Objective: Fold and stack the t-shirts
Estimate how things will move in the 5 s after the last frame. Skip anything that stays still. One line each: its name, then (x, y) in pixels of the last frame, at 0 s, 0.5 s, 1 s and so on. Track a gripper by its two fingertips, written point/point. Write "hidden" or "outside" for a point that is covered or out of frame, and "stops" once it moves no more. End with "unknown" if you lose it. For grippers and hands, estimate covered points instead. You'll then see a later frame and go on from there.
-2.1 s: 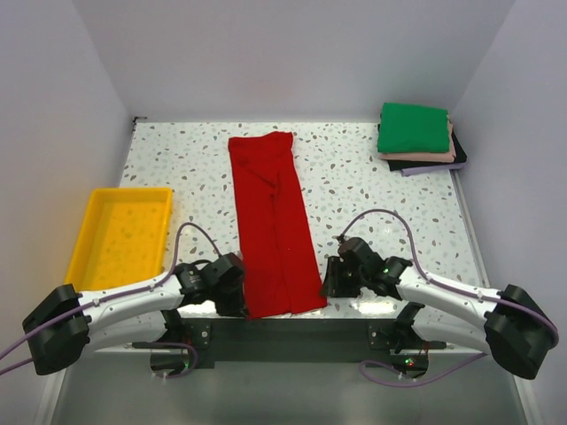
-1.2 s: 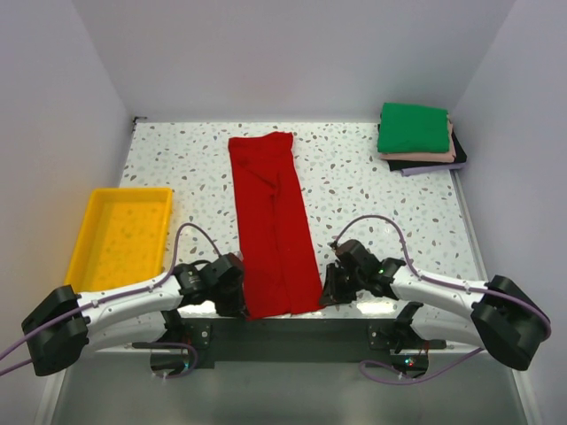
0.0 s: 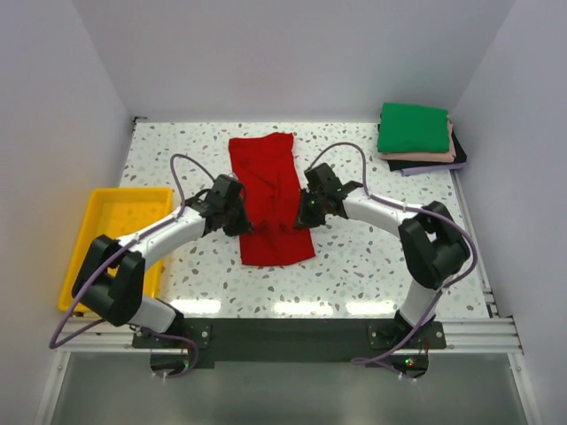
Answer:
red t-shirt: (270, 200) (269, 195) (269, 192) (269, 190) (269, 190) (269, 190) (269, 190) (270, 190) (273, 194) (277, 213) (278, 221)
robot's left gripper: (251, 229)/(251, 229) (248, 214)/(248, 214) (243, 209)/(243, 209) (243, 202)/(243, 202) (230, 198)/(242, 190) (259, 199)/(259, 199) (268, 194)/(268, 194) (260, 193)/(260, 193) (255, 193)/(255, 193) (254, 217)/(254, 217) (249, 222)/(250, 221)
robot's right gripper: (295, 227)/(295, 227) (296, 205)/(296, 205) (298, 194)/(299, 194) (299, 187)/(299, 187) (299, 180)/(310, 186) (282, 184)/(289, 184) (285, 188)/(292, 188) (286, 188)/(296, 188) (288, 189)/(301, 188) (297, 214)/(310, 213) (299, 224)/(317, 223)

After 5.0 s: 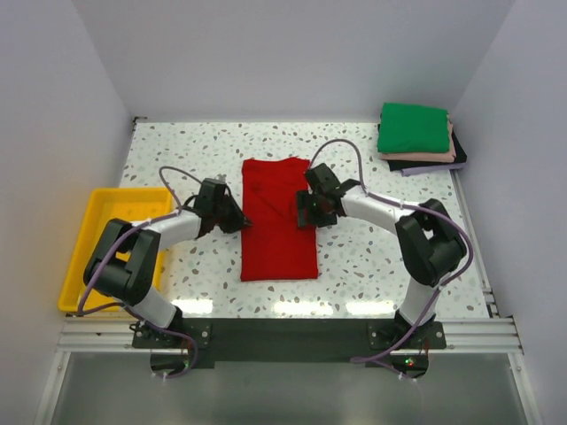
robot's left gripper: (249, 224)/(250, 223) (242, 206)/(244, 205) (240, 205)/(242, 204) (241, 205)/(242, 204) (241, 205)/(243, 204) (241, 205)/(243, 204) (242, 206)/(243, 205) (242, 208)/(243, 207) (249, 194)/(250, 193) (263, 190)/(263, 189) (260, 192)/(260, 192)
robot's right gripper: (299, 226)/(317, 225) (282, 194)/(298, 194) (278, 202)/(291, 204) (271, 204)/(282, 206) (264, 210)/(273, 211) (260, 206)/(270, 206) (266, 214)/(269, 214) (264, 217)/(270, 217) (302, 173)/(308, 176) (298, 174)/(302, 177) (302, 183)/(308, 187)

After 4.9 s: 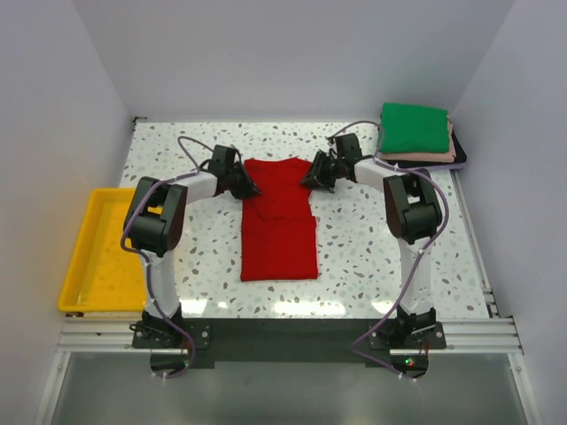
red t-shirt: (278, 221) (278, 221) (278, 221) (278, 221) (281, 220) (281, 220) (281, 220) (281, 220) (281, 220) (282, 232) (290, 233)
robot's left gripper: (260, 192)/(260, 192) (261, 188)/(261, 188) (252, 184)/(253, 183) (244, 211)/(246, 210) (236, 232)/(242, 229) (235, 270)/(246, 265) (239, 277)/(249, 273) (243, 278)/(250, 274) (249, 278)/(249, 278) (250, 287)/(250, 287) (254, 278)/(255, 278)
robot's right gripper: (302, 183)/(307, 187) (300, 169)/(307, 172) (303, 179)/(311, 181) (303, 203)/(306, 204) (304, 198)/(313, 201) (320, 241)/(331, 245) (320, 269)/(331, 275) (315, 270)/(322, 276) (315, 273)/(315, 274) (319, 278)/(319, 278) (332, 288)/(332, 288)

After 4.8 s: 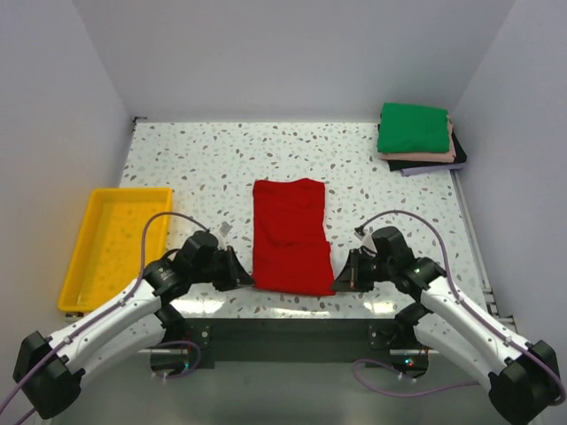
red t-shirt: (291, 238) (290, 224) (288, 207) (286, 191) (287, 190) (288, 192) stops
robot's left gripper: (253, 282)/(254, 282) (263, 248)/(264, 248) (264, 183)/(264, 183) (259, 164)/(268, 156) (262, 167)/(265, 165) (280, 192)/(282, 191) (284, 175)/(286, 173) (275, 170)/(276, 169) (273, 169)/(275, 168) (280, 160)/(284, 158) (302, 215)/(304, 214)
robot's right gripper: (331, 288)/(331, 288) (325, 259)/(325, 259) (318, 196)/(318, 196) (315, 166)/(325, 175) (309, 167)/(319, 171) (306, 205)/(314, 208) (309, 189)/(318, 193) (303, 174)/(309, 179) (320, 170)/(325, 177) (331, 173)/(342, 181) (315, 199)/(330, 206)

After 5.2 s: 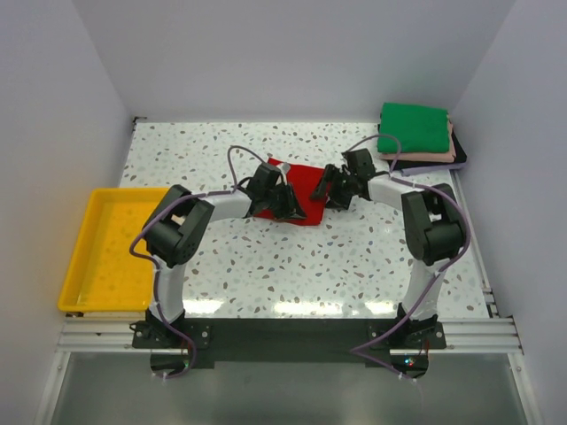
red t-shirt: (291, 193) (291, 191) (301, 182) (335, 159) (375, 127) (386, 119) (401, 114) (409, 120) (412, 127) stops
robot's left gripper: (303, 217)/(305, 216) (303, 215)/(306, 214) (270, 171)/(272, 170) (250, 199)/(253, 198) (248, 202)/(250, 202) (249, 205)/(251, 205) (250, 208)/(252, 208) (251, 211)/(253, 211) (252, 211)/(255, 211) (250, 205)/(254, 205) (239, 211)/(244, 211)
robot's right gripper: (311, 198)/(325, 206) (311, 196)/(314, 197) (326, 183)/(326, 183) (353, 148)/(354, 148) (382, 111)/(382, 111) (394, 100)/(394, 100) (422, 95)/(423, 95) (437, 105)/(437, 105) (427, 117)/(456, 121) (392, 126)/(421, 135) (314, 202)/(342, 201)

